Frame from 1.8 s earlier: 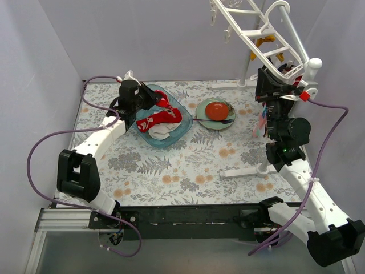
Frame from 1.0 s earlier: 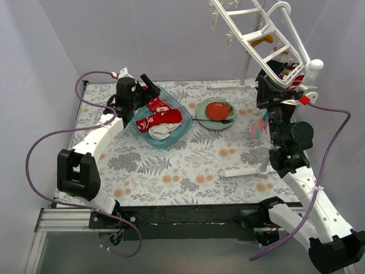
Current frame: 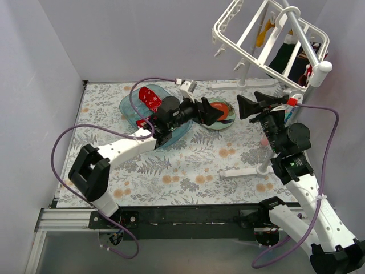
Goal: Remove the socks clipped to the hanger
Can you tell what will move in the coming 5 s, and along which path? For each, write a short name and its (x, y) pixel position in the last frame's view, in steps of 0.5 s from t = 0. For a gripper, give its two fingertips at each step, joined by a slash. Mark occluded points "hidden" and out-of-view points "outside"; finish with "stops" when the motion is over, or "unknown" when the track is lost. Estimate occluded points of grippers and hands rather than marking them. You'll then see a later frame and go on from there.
pink printed sock: (278, 125) (284, 120) (287, 117) (291, 111) (295, 107) (298, 107) (303, 106) (305, 107) hidden (278, 124) (278, 124)
robot's left gripper: (210, 107)/(224, 112) (245, 119)/(258, 127) (262, 116)/(274, 125) (263, 118)/(275, 128) (263, 117)/(275, 128) (258, 115)/(270, 127) (250, 114)/(263, 125) (242, 103)/(256, 114) (235, 97)/(249, 106) (238, 76)/(253, 86) (237, 60)/(253, 66)
robot's right gripper: (239, 95)/(255, 91) (245, 93)/(262, 87) (251, 88)/(269, 82) (253, 87)/(272, 80) (261, 82)/(279, 77) (257, 74)/(270, 73) (261, 71)/(269, 71) (249, 65)/(255, 64) (236, 61)/(242, 60) (239, 63)/(247, 61) (252, 65)/(261, 63)

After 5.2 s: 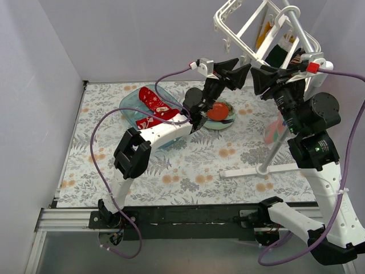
pink printed sock: (278, 124) (278, 124) (276, 124) (266, 120) (260, 117) (255, 115) (252, 113) (251, 113) (250, 112) (245, 109) (239, 105)
white clip hanger: (266, 35) (266, 37) (262, 32) (259, 30) (257, 28) (257, 27) (257, 26) (257, 26) (257, 27) (258, 30) (258, 32)
robot's left gripper: (238, 59)/(250, 64) (241, 58)/(244, 60) (229, 44)/(232, 45) (227, 35)/(230, 36) (229, 37)/(232, 37) (225, 54)/(231, 56) (233, 87)/(244, 93) (243, 105)/(256, 113) (246, 121)/(258, 127) (247, 122)/(248, 122) (247, 113)/(248, 114)
robot's right gripper: (253, 67)/(262, 65) (254, 72)/(264, 71) (255, 76)/(269, 75) (251, 74)/(269, 72) (256, 66)/(264, 65) (255, 63)/(259, 62) (254, 62)/(257, 61) (253, 62)/(257, 61) (254, 60)/(257, 60) (255, 62)/(262, 61) (253, 67)/(274, 64)

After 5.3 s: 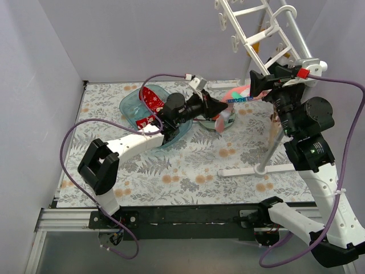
pink printed sock: (236, 103) (224, 91) (224, 90) (224, 90) (226, 92) (233, 101) (241, 109) (247, 111) (241, 99) (233, 96) (230, 96)
white clip hanger: (258, 34) (257, 31) (257, 31) (257, 30) (256, 29) (254, 25) (255, 24) (256, 32) (259, 36) stops
robot's left gripper: (227, 105)/(228, 105) (210, 88)/(211, 88) (211, 86)/(212, 87) (213, 87)/(213, 87) (214, 91)/(215, 91) (227, 105)/(227, 105) (238, 113)/(239, 113) (245, 115)/(245, 115) (232, 95)/(232, 96) (219, 91)/(220, 90) (218, 93)/(219, 93)
robot's right gripper: (252, 70)/(276, 66) (249, 79)/(272, 75) (252, 94)/(272, 92) (261, 87)/(275, 86) (259, 75)/(269, 74) (257, 59)/(267, 58) (260, 54)/(270, 52) (259, 39)/(271, 37) (259, 48)/(278, 44) (258, 86)/(278, 85) (248, 106)/(264, 109)

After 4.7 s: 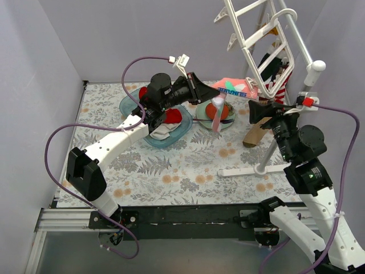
pink printed sock: (230, 96) (230, 94) (228, 92) (226, 90) (227, 92) (229, 95) (233, 99) (232, 98) (227, 102) (215, 101) (189, 93)
robot's left gripper: (218, 91)/(219, 91) (218, 93)/(218, 92) (213, 81)/(214, 80) (213, 84)/(213, 84) (213, 90)/(214, 90) (214, 96)/(214, 95) (219, 101)/(220, 101) (218, 102)/(219, 101) (217, 100)/(218, 99) (212, 98)/(213, 98) (180, 89)/(181, 89)
robot's right gripper: (250, 99)/(268, 100) (250, 106)/(266, 108) (247, 112)/(265, 113) (252, 103)/(265, 108) (267, 91)/(271, 100) (266, 85)/(269, 95) (268, 82)/(271, 93) (269, 79)/(273, 91) (271, 82)/(273, 86) (276, 83)/(276, 84) (278, 82)/(278, 83)

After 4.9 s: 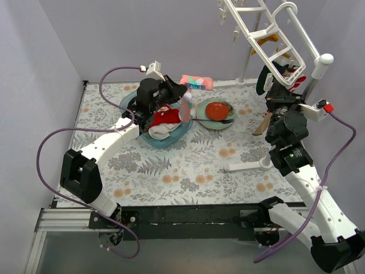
pink printed sock: (192, 92) (168, 102) (159, 121) (157, 126) stops
robot's left gripper: (185, 88)/(186, 87) (163, 96)/(165, 94) (154, 99)/(168, 91) (183, 91)/(197, 90) (198, 38)/(207, 39) (235, 28)/(243, 37) (240, 48)/(248, 57) (247, 59)/(255, 70) (256, 53)/(265, 66) (259, 51)/(270, 62) (259, 54)/(265, 59)
robot's right gripper: (277, 82)/(278, 83) (279, 82)/(279, 83) (280, 81)/(281, 83) (279, 70)/(281, 72) (271, 70)/(273, 71) (270, 73)/(272, 73) (269, 69)/(271, 69) (269, 68)/(271, 69) (268, 69)/(270, 69) stops

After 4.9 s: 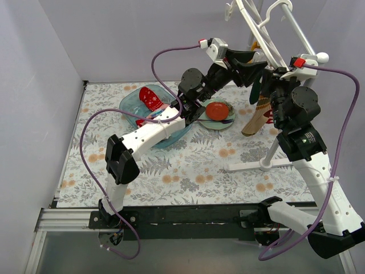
white clip hanger: (261, 30) (258, 30) (254, 28) (255, 30) (264, 35) (274, 41) (276, 40) (270, 33) (269, 31) (266, 31) (265, 31)
white and metal rack stand: (278, 88) (275, 88) (272, 87) (275, 87) (277, 88) (279, 88) (278, 87) (274, 83) (270, 81) stops
robot's left gripper: (257, 53)/(267, 62) (255, 50)/(257, 52) (241, 45)/(244, 46) (240, 52)/(243, 53) (244, 55)/(246, 55) (253, 46)/(255, 47) (243, 42)/(245, 42) (222, 53)/(224, 52) (220, 45)/(222, 44) (221, 43)/(223, 42) (223, 43)/(225, 43)
robot's right gripper: (266, 69)/(269, 70) (261, 75)/(271, 76) (263, 90)/(281, 91) (272, 101)/(292, 104) (263, 108)/(283, 109) (261, 107)/(282, 109) (265, 107)/(285, 110) (266, 107)/(287, 110) (254, 104)/(274, 104) (254, 111)/(276, 107) (232, 104)/(253, 95)

